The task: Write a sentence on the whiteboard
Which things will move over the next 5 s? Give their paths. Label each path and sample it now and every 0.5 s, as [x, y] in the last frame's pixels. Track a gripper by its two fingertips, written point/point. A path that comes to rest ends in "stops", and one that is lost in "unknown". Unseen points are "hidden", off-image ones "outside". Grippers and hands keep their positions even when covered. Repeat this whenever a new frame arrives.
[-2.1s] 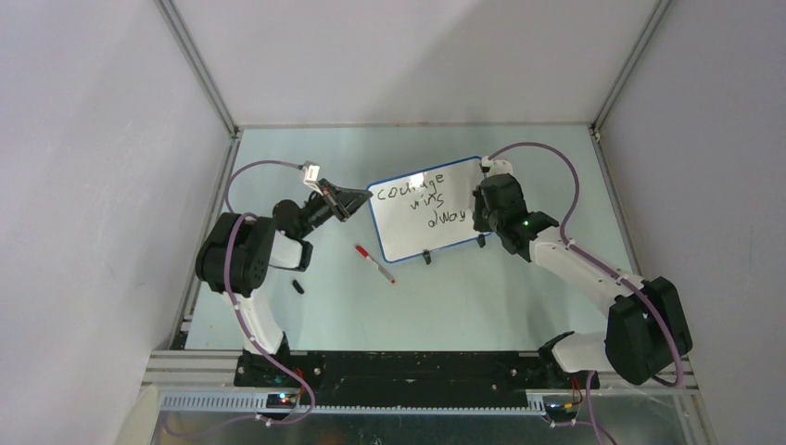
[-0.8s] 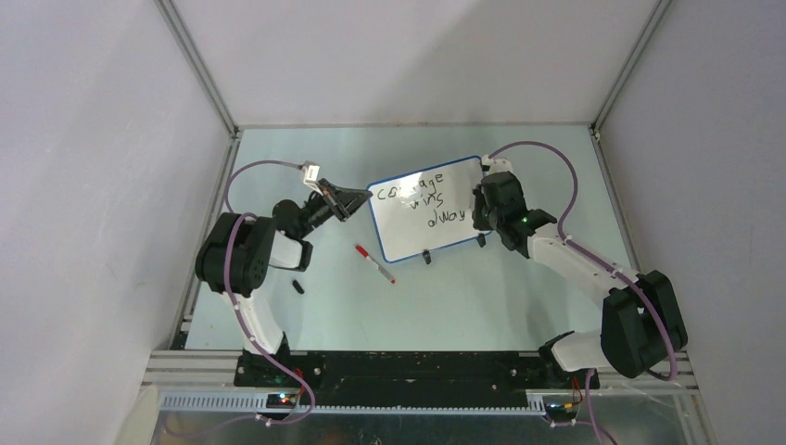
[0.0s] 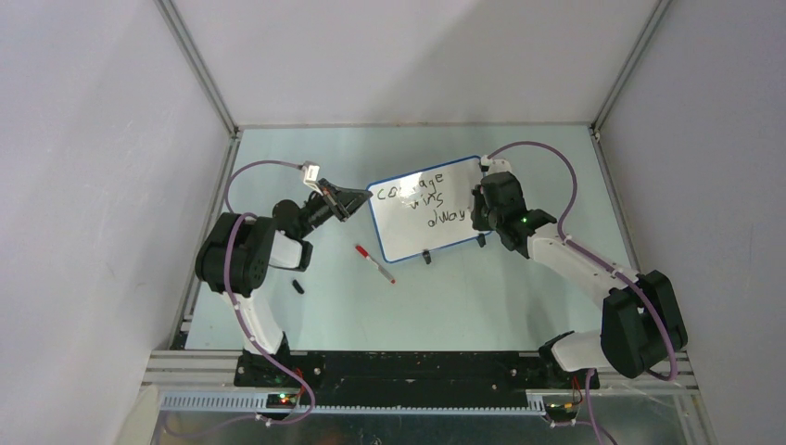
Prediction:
black marker: [480, 213] [480, 213] [479, 214] [483, 215] [483, 219] [481, 221] [479, 225] [477, 238] [472, 242] stops
robot's left gripper: [370, 192]/[370, 192] [370, 192]/[370, 192] [370, 192]/[370, 192] [370, 192]/[370, 192] [370, 192]/[370, 192] [370, 192]/[370, 192] [370, 192]/[371, 192] [347, 197]/[358, 200] [289, 242]/[316, 227] [283, 291]/[291, 283] [278, 293]/[294, 280]
robot's right gripper: [474, 215]/[476, 215] [473, 216]/[475, 216] [476, 219]/[478, 219] [481, 217]/[482, 217] [480, 224]/[482, 224] [476, 226]/[478, 226] [475, 215]/[476, 215] [469, 233]/[470, 233] [463, 236]/[465, 235] stops

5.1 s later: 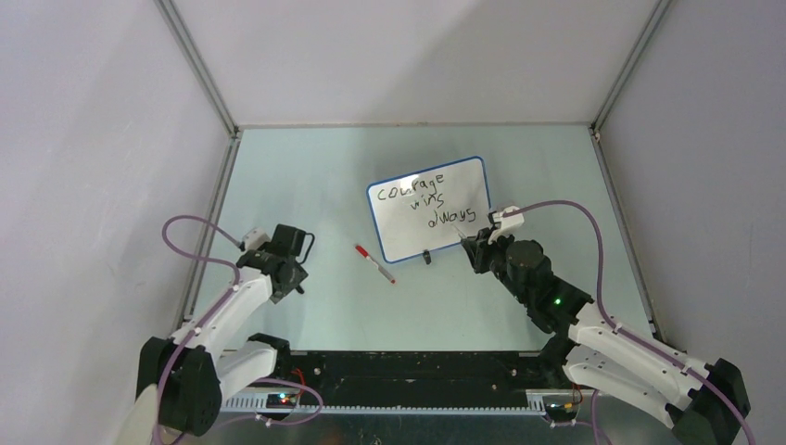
black marker: [470, 245] [470, 245] [469, 245] [436, 263] [401, 278] [375, 287] [367, 286] [367, 285] stops
black marker cap: [297, 286] [297, 286] [300, 286] [312, 273] [327, 268] [336, 265] stops
robot's left gripper: [279, 292]/[293, 280] [285, 286]/[296, 277] [297, 282]/[297, 282] [307, 269]/[307, 269] [332, 262]/[332, 262] stops
robot's right gripper: [464, 239]/[466, 238] [464, 239]/[465, 238] [463, 240]/[465, 239] [435, 259]/[436, 258] [401, 287]/[402, 286] [367, 285]/[368, 284] [363, 285]/[364, 283] [364, 283]/[365, 281] [365, 281]/[366, 280] [362, 275]/[363, 273] [361, 276]/[362, 274]

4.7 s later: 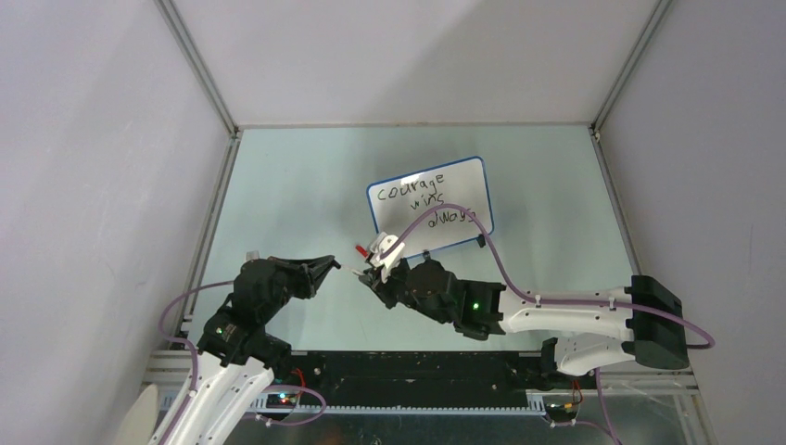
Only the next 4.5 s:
black marker: [371, 280] [367, 280] [361, 275] hidden hidden hidden hidden [313, 299] [308, 304] [307, 305]
black marker cap: [334, 263] [335, 262] [335, 261] [330, 260] [323, 267] [316, 273] [307, 278] [299, 282] [294, 286] [292, 288]
robot's left gripper: [332, 258]/[332, 258] [334, 257]/[334, 257] [334, 257]/[334, 257] [327, 256]/[327, 256] [323, 265]/[323, 265] [314, 269]/[314, 269] [298, 273]/[298, 273] [274, 258]/[302, 236] [257, 253]/[288, 242] [252, 226]/[285, 218]
robot's right gripper: [362, 274]/[363, 272] [361, 276]/[362, 274] [358, 273]/[359, 272] [343, 267]/[345, 266] [336, 272]/[337, 271] [336, 278]/[362, 257] [392, 262]/[421, 243] [497, 227]/[530, 229] [523, 234]/[555, 239] [521, 220]/[554, 225]

